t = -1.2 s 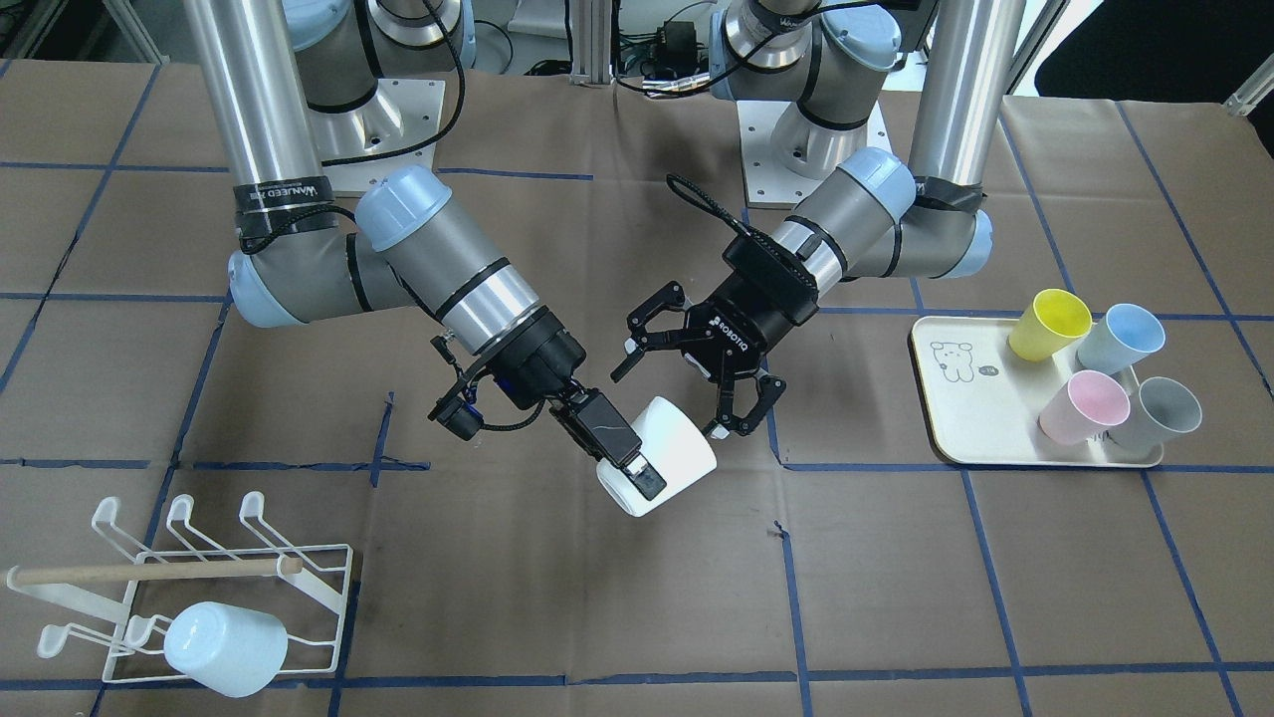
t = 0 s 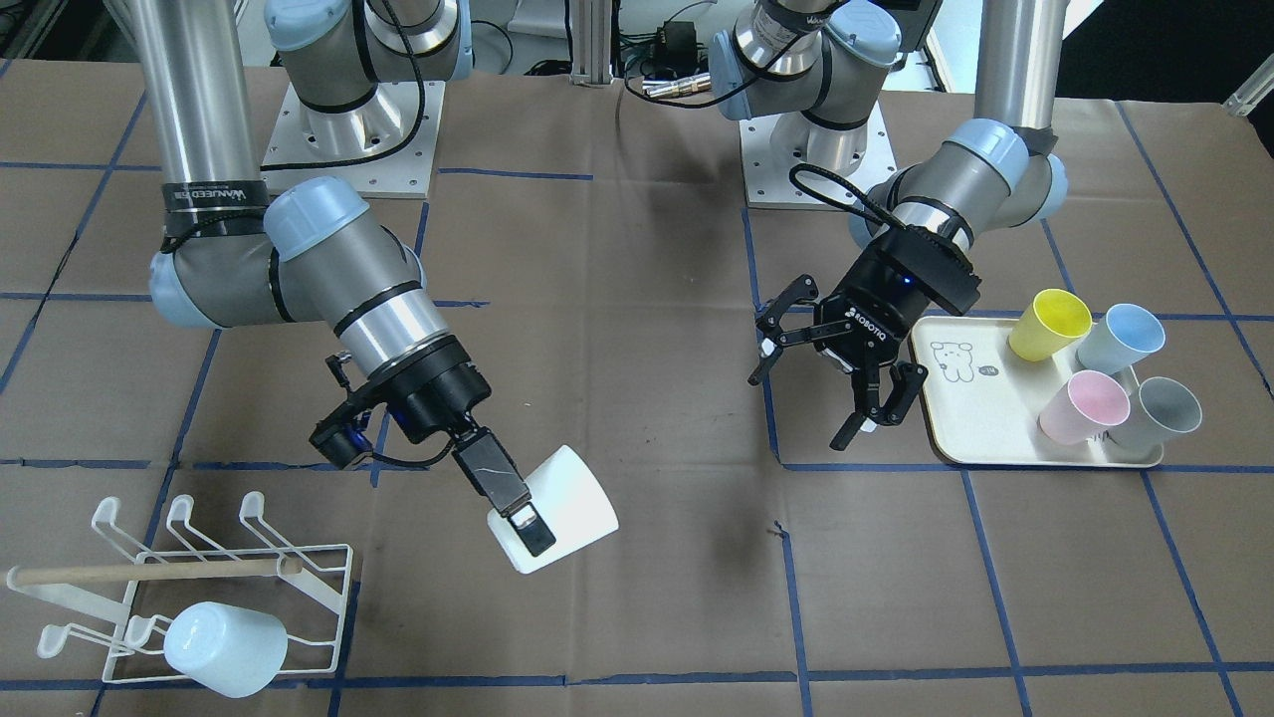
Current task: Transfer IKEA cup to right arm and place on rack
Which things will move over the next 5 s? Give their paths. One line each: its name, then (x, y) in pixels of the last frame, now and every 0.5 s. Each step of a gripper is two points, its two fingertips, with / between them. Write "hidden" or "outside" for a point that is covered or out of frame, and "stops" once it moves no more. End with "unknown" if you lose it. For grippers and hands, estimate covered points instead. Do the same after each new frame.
white cup: (555, 510) (405, 544) (255, 579) (144, 610) (35, 641) (2, 658) (13, 657) (26, 654) (56, 651) (88, 649) (92, 647)
robot's left gripper: (831, 445)/(755, 385) (883, 440)/(804, 397) (894, 417)/(808, 398) (914, 324)/(821, 319) (907, 301)/(817, 300) (913, 300)/(822, 305) (912, 299)/(820, 304) stops
robot's right gripper: (542, 545)/(534, 535) (407, 578)/(382, 585) (270, 598)/(214, 619) (91, 619)/(5, 639) outside outside (16, 677)/outside (32, 677)/outside (51, 669)/outside (60, 658)/outside (28, 652)/outside

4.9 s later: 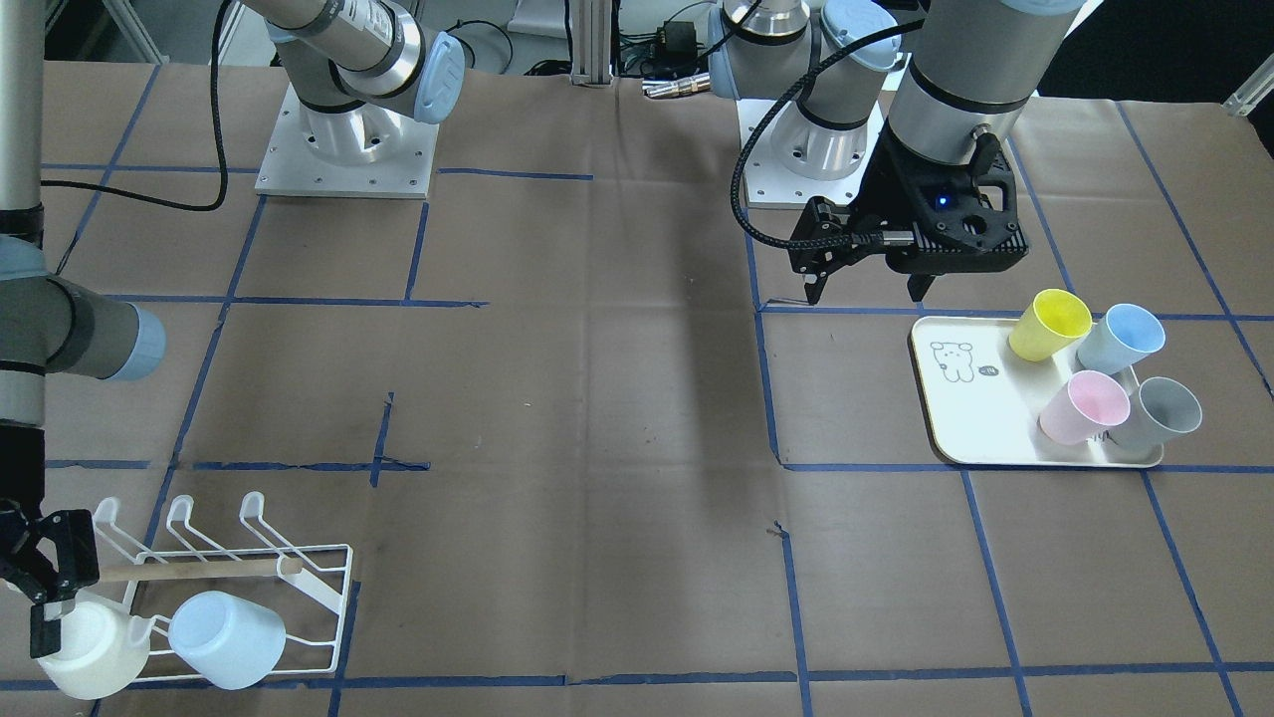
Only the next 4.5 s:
robot's right gripper: (38, 655)/outside outside (46, 553)/outside (196, 469)/(94, 489) (302, 365)/(207, 381) (358, 268)/(267, 283) (383, 227)/(290, 231) (368, 233)/(273, 230) (368, 237)/(273, 236) (367, 241)/(271, 240)

